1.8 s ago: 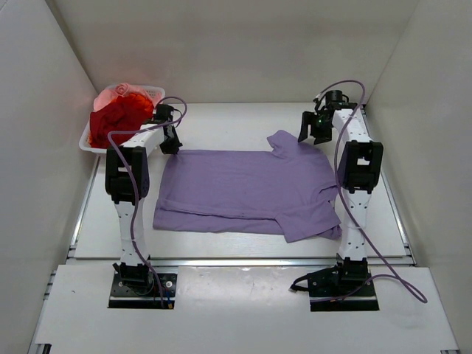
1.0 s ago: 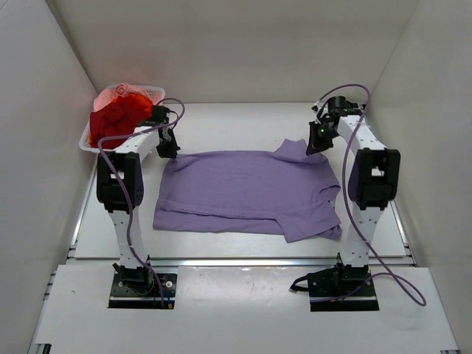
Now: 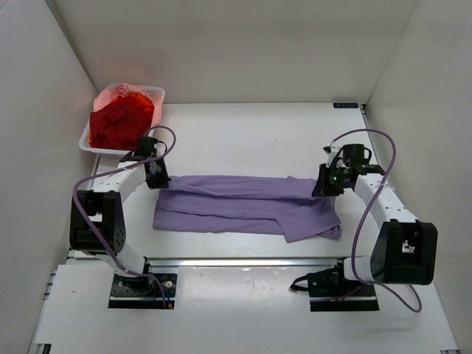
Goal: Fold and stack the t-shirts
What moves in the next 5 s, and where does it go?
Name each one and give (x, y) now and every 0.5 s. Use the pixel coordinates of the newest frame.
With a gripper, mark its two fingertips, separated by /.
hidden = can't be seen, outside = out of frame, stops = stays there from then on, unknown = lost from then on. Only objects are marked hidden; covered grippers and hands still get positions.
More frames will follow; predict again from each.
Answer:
purple t-shirt: (249, 206) (249, 206) (249, 206) (249, 206) (248, 205) (242, 193) (239, 187) stops
robot's left gripper: (167, 185)/(167, 185) (161, 190)/(171, 187) (164, 182)/(176, 178) (175, 193)/(180, 192) (186, 202)/(186, 202) (203, 221)/(203, 221) (206, 182)/(215, 181) (244, 159)/(252, 158) (248, 151)/(254, 148) (239, 143)/(245, 140) (245, 149)/(250, 146)
robot's right gripper: (313, 194)/(315, 194) (311, 206)/(313, 206) (315, 203)/(322, 204) (308, 203)/(311, 204) (304, 213)/(305, 213) (280, 145)/(282, 146) (297, 125)/(304, 125) (246, 211)/(248, 211) (222, 216)/(224, 216) (227, 197)/(228, 197) (260, 195)/(261, 194)

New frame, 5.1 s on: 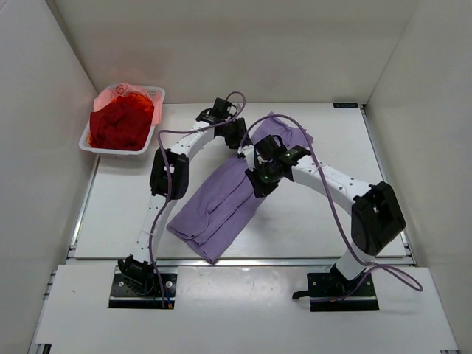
purple t-shirt: (239, 187) (239, 187) (240, 186) (244, 186) (249, 187) (249, 187) (249, 185) (249, 182) (252, 177) stops
robot's left gripper: (246, 149)/(252, 147) (246, 146)/(252, 144) (245, 147)/(250, 144) (242, 143)/(247, 141) (250, 140)/(255, 138) (251, 148)/(256, 148) (241, 146)/(245, 145) (228, 147)/(232, 146) (221, 139)/(226, 137) (218, 136)/(231, 130) (212, 183)/(228, 181)
robot's right gripper: (256, 196)/(257, 195) (257, 199)/(258, 198) (261, 197)/(263, 196) (273, 195)/(275, 195) (279, 195)/(280, 195) (279, 195)/(281, 194) (282, 191)/(283, 191) (281, 180)/(282, 180) (278, 169)/(279, 168) (273, 175)/(275, 174) (286, 179)/(298, 176)

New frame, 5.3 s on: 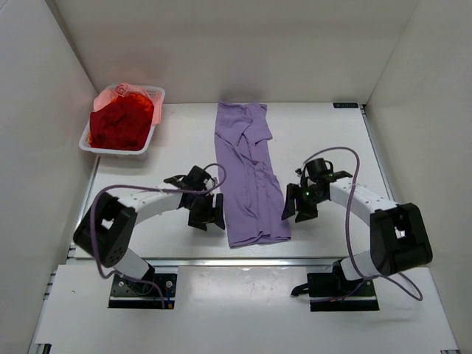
purple t-shirt: (250, 177) (250, 177) (249, 178) (245, 182) (243, 184) (243, 184) (243, 184) (242, 181) (242, 165) (243, 155) (243, 154)
robot's left gripper: (207, 229)/(224, 227) (220, 233)/(237, 230) (231, 237)/(231, 237) (213, 250)/(213, 250) (210, 251)/(222, 248) (217, 250)/(217, 250) (215, 251)/(215, 251) (214, 251)/(214, 251) (222, 188)/(222, 188) (207, 160)/(217, 152) (211, 171)/(220, 164)
robot's right gripper: (282, 217)/(295, 220) (279, 226)/(288, 230) (278, 239)/(280, 239) (274, 250)/(278, 251) (273, 249)/(286, 254) (277, 252)/(278, 252) (274, 252)/(276, 252) (273, 254)/(275, 254) (268, 186)/(269, 186) (274, 156)/(285, 161) (278, 167)/(289, 172)

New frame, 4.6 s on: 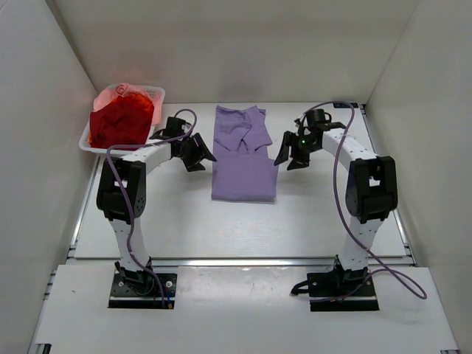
purple t-shirt: (243, 154) (243, 154) (243, 154) (242, 154) (242, 154) (241, 154) (241, 153) (241, 153) (240, 163) (241, 191) (245, 180)
robot's left gripper: (206, 168)/(216, 160) (211, 168)/(221, 161) (215, 153)/(224, 147) (223, 154)/(226, 152) (224, 153)/(224, 153) (215, 149)/(215, 149) (206, 157)/(218, 150) (207, 201)/(220, 194) (220, 197)/(220, 197) (211, 243)/(211, 243) (221, 178)/(221, 178)
robot's right gripper: (276, 164)/(288, 168) (278, 167)/(288, 171) (275, 162)/(284, 166) (275, 162)/(278, 164) (271, 158)/(272, 159) (264, 145)/(265, 145) (267, 148)/(276, 150) (270, 189)/(282, 194) (265, 194)/(267, 195) (269, 244)/(270, 244) (270, 182)/(272, 183)

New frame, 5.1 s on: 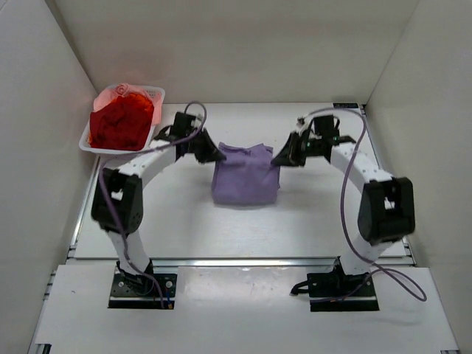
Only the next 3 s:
purple t-shirt: (246, 176) (246, 168) (247, 166) (269, 158) (331, 142) (344, 136) (344, 136)
robot's left gripper: (224, 159)/(224, 159) (206, 168)/(213, 157) (198, 176)/(205, 165) (197, 176)/(203, 165) (202, 178)/(209, 167) (206, 183)/(214, 171) (200, 190)/(212, 178)
robot's right gripper: (272, 163)/(273, 164) (275, 154)/(288, 163) (255, 154)/(263, 158) (282, 152)/(285, 152) (359, 135)/(362, 134) (359, 126)/(370, 122) (355, 101)/(385, 99)

